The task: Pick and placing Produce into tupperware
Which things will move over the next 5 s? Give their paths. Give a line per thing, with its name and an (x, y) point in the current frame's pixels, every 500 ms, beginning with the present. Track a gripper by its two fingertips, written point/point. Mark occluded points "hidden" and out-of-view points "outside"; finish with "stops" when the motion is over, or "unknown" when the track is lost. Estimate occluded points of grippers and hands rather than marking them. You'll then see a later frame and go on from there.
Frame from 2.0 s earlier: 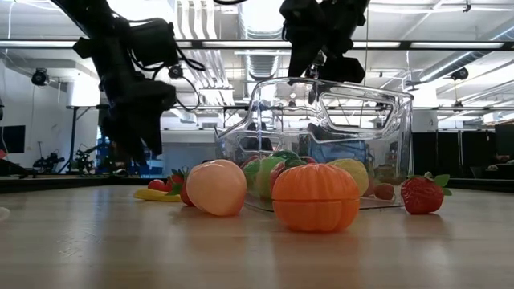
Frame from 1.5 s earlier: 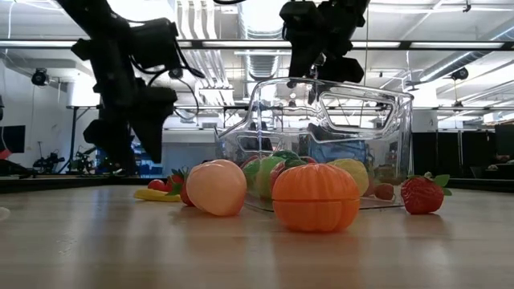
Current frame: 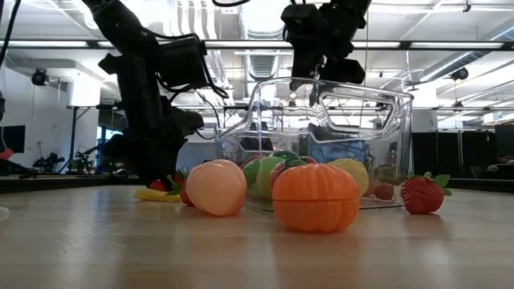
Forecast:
small red round fruit: (157, 186) (157, 186) (192, 130) (237, 88) (248, 131) hidden hidden hidden hidden hidden hidden
robot's left gripper: (156, 194)/(167, 191) (154, 194)/(162, 193) (187, 147)/(193, 144) (240, 80)/(244, 72) (265, 107)/(273, 89) (263, 106)/(273, 80) (215, 92)/(219, 72) (183, 96)/(184, 76) (217, 86)/(223, 65) (253, 89)/(259, 65) (254, 43)/(253, 15)
robot's right gripper: (294, 92)/(312, 105) (295, 93)/(313, 106) (296, 93)/(313, 106) (311, 84)/(332, 88) (340, 38)/(358, 47) (372, 77)/(386, 87) (348, 82)/(360, 100) (319, 39)/(334, 66) (333, 56)/(343, 78) (355, 84)/(357, 97) (358, 87)/(360, 99)

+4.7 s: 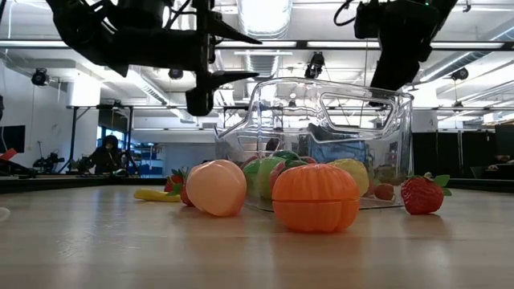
robot's left gripper: (258, 72)/(261, 46) (249, 26)/outside (245, 10)/outside (245, 9)/outside (245, 10)/outside (245, 13)/outside (244, 15)/outside (243, 21)/outside stops
robot's right gripper: (371, 96)/(371, 106) (350, 80)/(353, 94) (319, 49)/(325, 70) (333, 83)/(339, 98) (373, 142)/(390, 144) (377, 178)/(400, 177) (358, 165)/(379, 166) (366, 168)/(366, 167) (366, 176)/(358, 174) (355, 180)/(347, 177) (366, 190)/(356, 185)

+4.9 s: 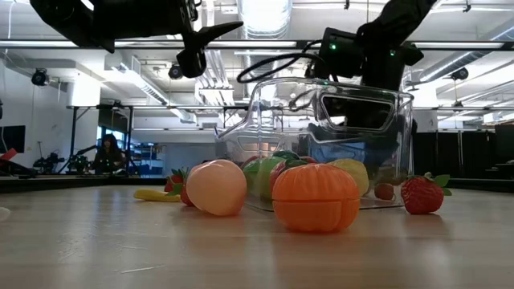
robot's left gripper: (243, 22)/outside (243, 22)/outside (243, 22)/outside (243, 23)/outside (243, 26)/outside (243, 28)/outside (242, 22)/outside (242, 21)/outside (241, 24)/outside (240, 38)/(239, 9) (197, 91)/(204, 75)
robot's right gripper: (359, 185)/(350, 181) (365, 194)/(356, 190) (360, 192)/(354, 189) (353, 178)/(353, 177) (332, 88)/(333, 100) (320, 101)/(319, 115) (307, 91)/(308, 107) (335, 104)/(337, 121) (391, 133)/(393, 139) (405, 168)/(415, 177) (373, 136)/(385, 147)

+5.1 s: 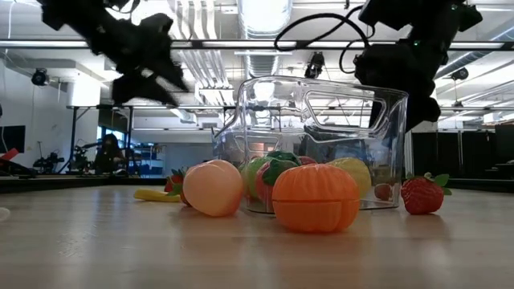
robot's left gripper: (176, 106)/(185, 94) (157, 162)/(170, 157) (168, 174)/(177, 172) (172, 166)/(183, 164) (169, 171)/(181, 166) (150, 176)/(160, 177) (165, 166)/(177, 166) (168, 188)/(180, 189) (172, 182)/(183, 184) (173, 179)/(185, 181) (182, 174)/(195, 175)
robot's right gripper: (372, 134)/(384, 145) (369, 135)/(382, 145) (370, 135)/(382, 145) (368, 129)/(380, 136) (362, 108)/(373, 114) (358, 107)/(367, 111) (356, 112)/(368, 114) stops

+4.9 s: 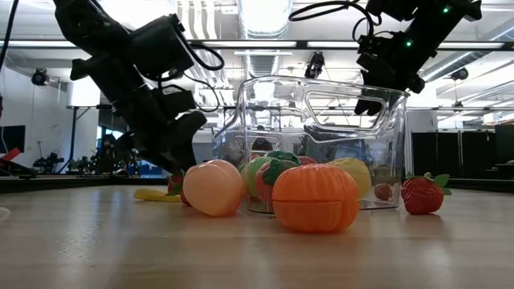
red toy strawberry: (177, 183) (177, 183) (178, 183) (180, 183) (181, 184) (175, 183) (173, 182) (174, 182) (180, 175) (189, 162) (197, 149)
robot's left gripper: (182, 174)/(195, 175) (189, 170)/(203, 169) (185, 174)/(199, 172) (178, 174)/(200, 165) (170, 182)/(191, 175) (160, 189)/(183, 183) (159, 190)/(187, 179) (165, 188)/(185, 179) (166, 188)/(185, 180) (169, 187)/(182, 181) (187, 166)/(199, 159)

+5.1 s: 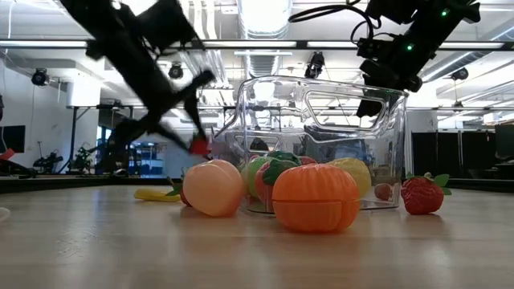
red toy strawberry: (199, 146) (231, 84) hidden hidden hidden hidden hidden hidden hidden hidden hidden
robot's left gripper: (194, 149)/(206, 141) (229, 86)/(238, 75) (256, 117)/(273, 98) (224, 114)/(248, 94) (211, 108)/(236, 89) (177, 123)/(204, 109) (145, 136)/(168, 131) (139, 154)/(160, 152) (142, 156)/(157, 157) (141, 163)/(152, 166) (142, 168)/(154, 171)
robot's right gripper: (359, 117)/(369, 116) (359, 118)/(370, 117) (360, 119)/(371, 118) (362, 121)/(372, 120) (372, 129)/(379, 129) (395, 138)/(409, 147) (405, 139)/(430, 157) (387, 156)/(418, 174) (365, 171)/(395, 185) (369, 183)/(395, 193) (374, 186)/(393, 193)

